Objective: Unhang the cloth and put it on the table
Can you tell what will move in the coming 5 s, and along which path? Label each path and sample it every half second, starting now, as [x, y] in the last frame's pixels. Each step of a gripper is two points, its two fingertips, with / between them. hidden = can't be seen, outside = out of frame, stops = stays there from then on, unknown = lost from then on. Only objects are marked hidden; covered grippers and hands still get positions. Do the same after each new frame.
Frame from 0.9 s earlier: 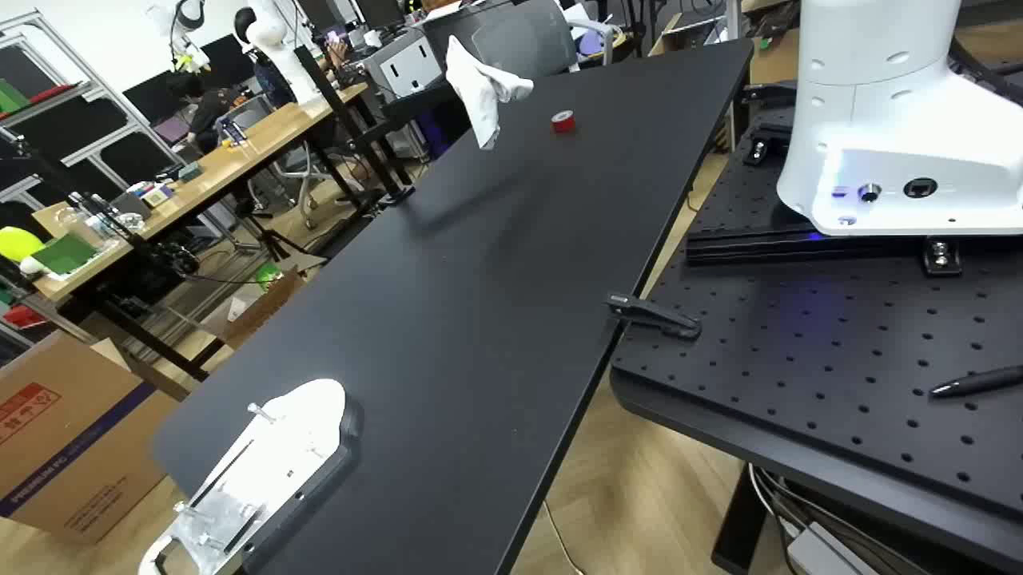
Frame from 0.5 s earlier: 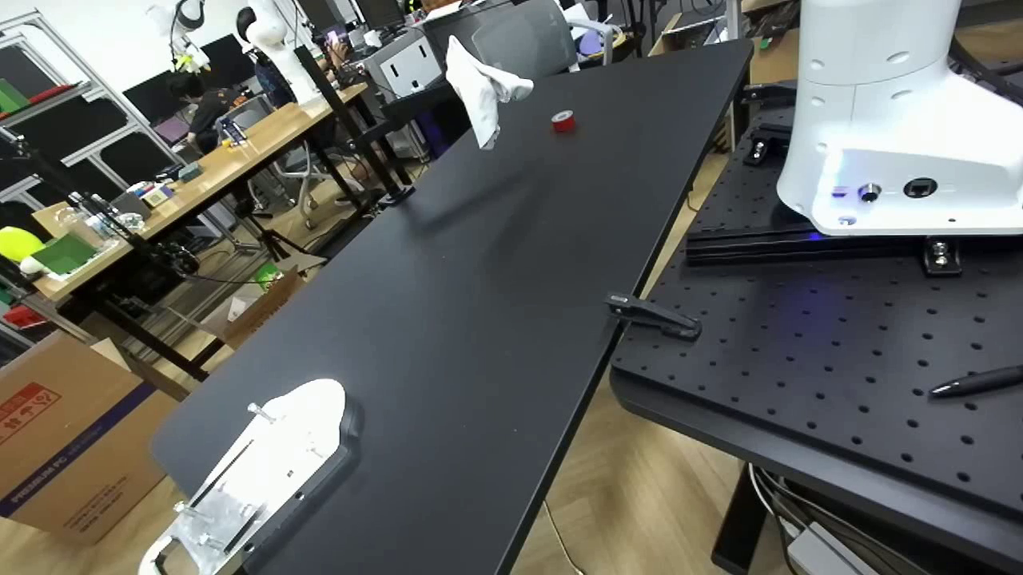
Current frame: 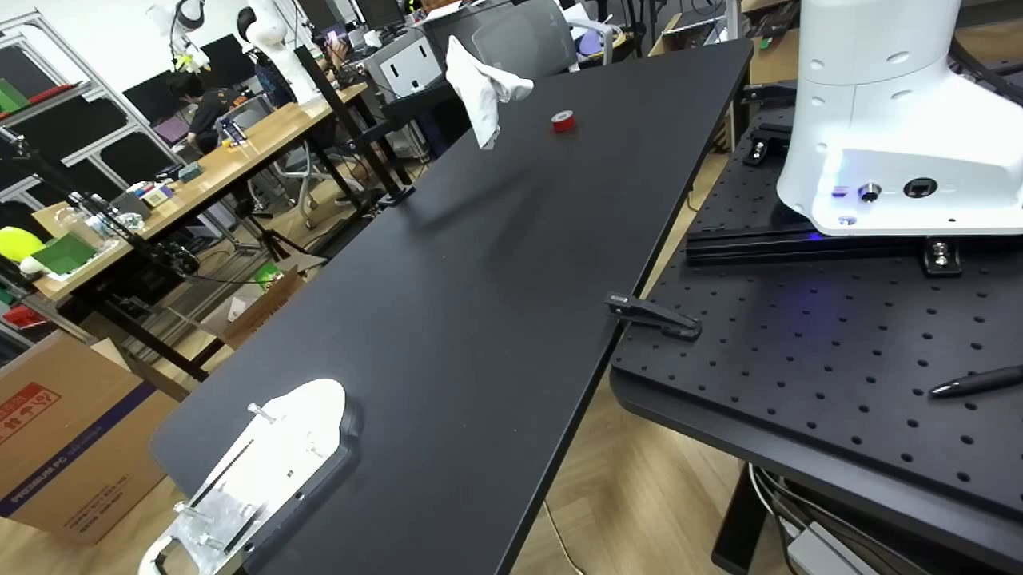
white cloth: [483, 88] [483, 88] [483, 88] [483, 88] [483, 88] [483, 94] [475, 94] [456, 54] [478, 35] [509, 25] [518, 49]
black robot gripper: outside outside outside [422, 35]/[472, 18] [432, 52]/[467, 37] [438, 62]/[450, 55] [442, 47]/[449, 42] outside outside outside outside

